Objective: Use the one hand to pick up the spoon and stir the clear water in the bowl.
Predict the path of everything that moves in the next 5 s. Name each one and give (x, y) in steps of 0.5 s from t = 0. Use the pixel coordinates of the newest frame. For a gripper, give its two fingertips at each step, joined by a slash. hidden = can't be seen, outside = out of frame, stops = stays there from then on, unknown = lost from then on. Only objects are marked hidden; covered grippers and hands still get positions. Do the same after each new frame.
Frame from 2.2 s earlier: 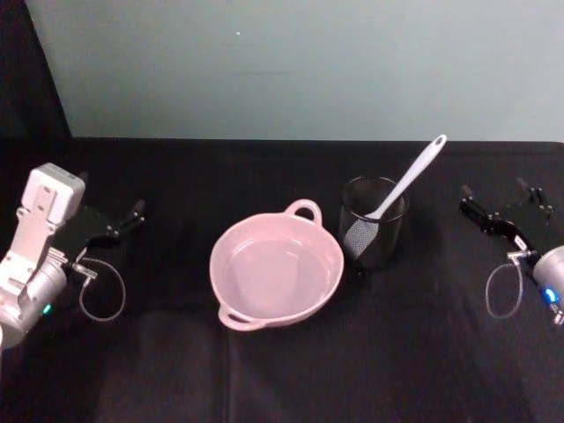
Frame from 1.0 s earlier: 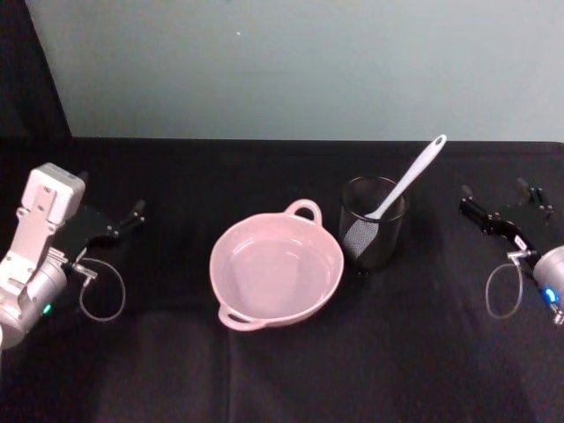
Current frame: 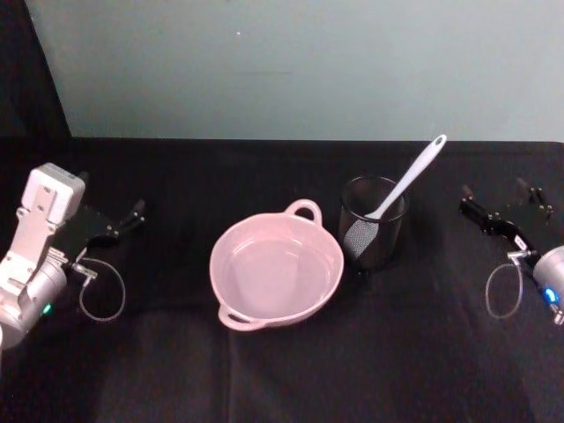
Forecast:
robot's right gripper: (463, 193)/(515, 184) (462, 192)/(514, 183) (453, 192)/(504, 184) (433, 181)/(474, 184) (425, 158)/(456, 174) (414, 149)/(445, 165) (401, 143)/(433, 159) (400, 148)/(432, 162) (402, 148)/(434, 163) (407, 150)/(428, 160) (416, 155)/(422, 158)

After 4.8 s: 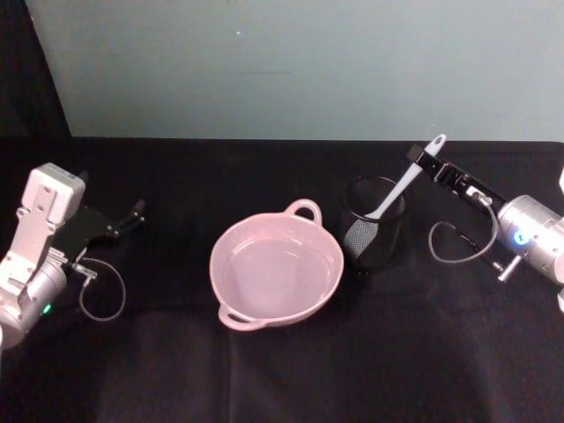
light gray spatula spoon: (392, 198) (389, 197) (387, 191) (395, 152) (390, 110) (323, 133) (275, 203) (275, 240) (268, 240) (257, 235) (257, 222)
robot's right gripper: (412, 153)/(424, 158) (417, 155)/(422, 158) (411, 146)/(416, 147) (407, 104)/(413, 103) (402, 53)/(408, 51) (329, 80)/(335, 76) (274, 155)/(279, 151) (272, 197)/(277, 192) (269, 210)/(273, 205) (251, 199)/(255, 194) (242, 175)/(246, 170)

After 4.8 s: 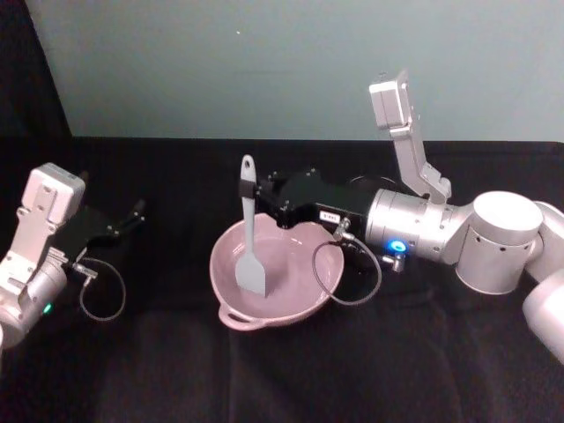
light gray spatula spoon: (250, 232) (267, 206) (288, 202) (272, 236) (243, 228) (256, 207) (277, 195) (280, 223) (265, 228) (245, 214) (277, 200)
robot's right gripper: (241, 188)/(245, 183) (253, 155)/(257, 150) (284, 160)/(289, 156) (264, 198)/(268, 192) (232, 190)/(236, 185) (243, 156)/(248, 151) (277, 150)/(281, 145) (286, 177)/(291, 172) (244, 207)/(249, 201) (237, 172)/(242, 166) (271, 159)/(276, 154)

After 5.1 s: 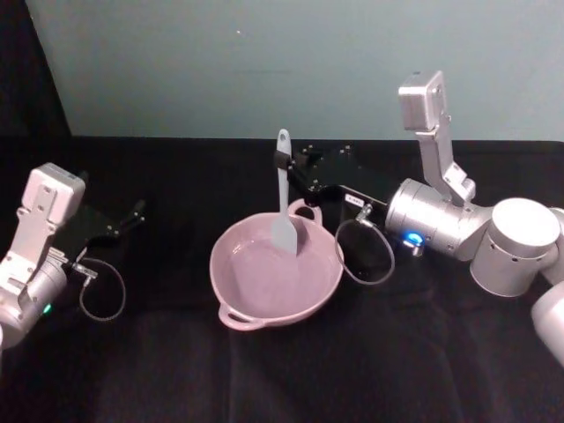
light gray spatula spoon: (284, 198) (280, 225) (274, 210) (269, 195) (263, 205) (258, 231) (242, 242) (250, 220) (269, 202) (285, 219) (260, 243)
robot's right gripper: (277, 159)/(282, 154) (272, 186)/(277, 180) (237, 186)/(242, 181) (250, 153)/(255, 149) (278, 151)/(283, 146) (277, 183)/(282, 177) (233, 200)/(237, 195) (240, 173)/(244, 168) (264, 160)/(269, 155) (280, 177)/(285, 172) (253, 201)/(257, 196)

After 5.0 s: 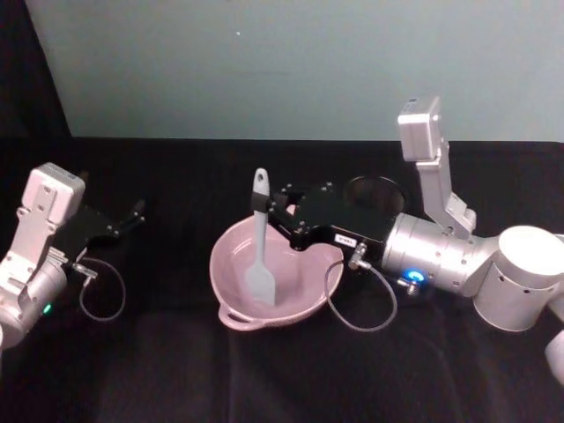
light gray spatula spoon: (260, 243) (248, 226) (275, 208) (266, 213) (257, 218) (248, 223) (262, 230) (276, 237) (274, 238) (249, 230) (266, 210)
robot's right gripper: (253, 201)/(257, 196) (241, 185)/(246, 180) (268, 169)/(273, 164) (284, 187)/(288, 181) (252, 211)/(257, 205) (242, 182)/(246, 176) (269, 166)/(274, 162) (287, 184)/(292, 178) (261, 209)/(265, 203) (237, 193)/(242, 188) (260, 168)/(265, 163)

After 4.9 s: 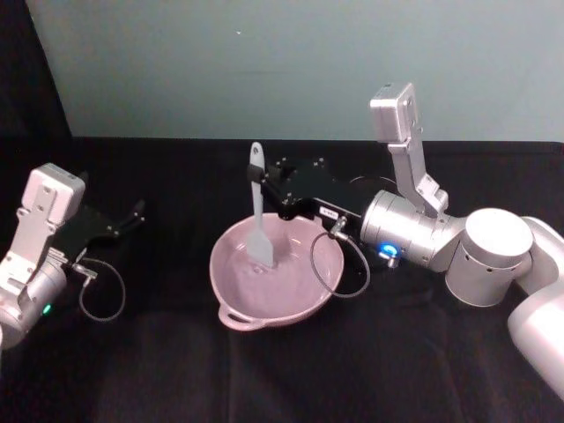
light gray spatula spoon: (258, 211) (300, 210) (264, 254) (272, 232) (280, 211) (296, 216) (262, 248) (242, 236) (265, 206) (257, 221) (250, 235)
robot's right gripper: (250, 172)/(255, 167) (290, 172)/(296, 167) (254, 215)/(259, 209) (236, 194)/(241, 188) (269, 170)/(274, 165) (296, 171)/(301, 166) (257, 211)/(262, 206) (231, 196)/(235, 191) (271, 160)/(277, 155) (296, 176)/(301, 171) (254, 216)/(258, 210)

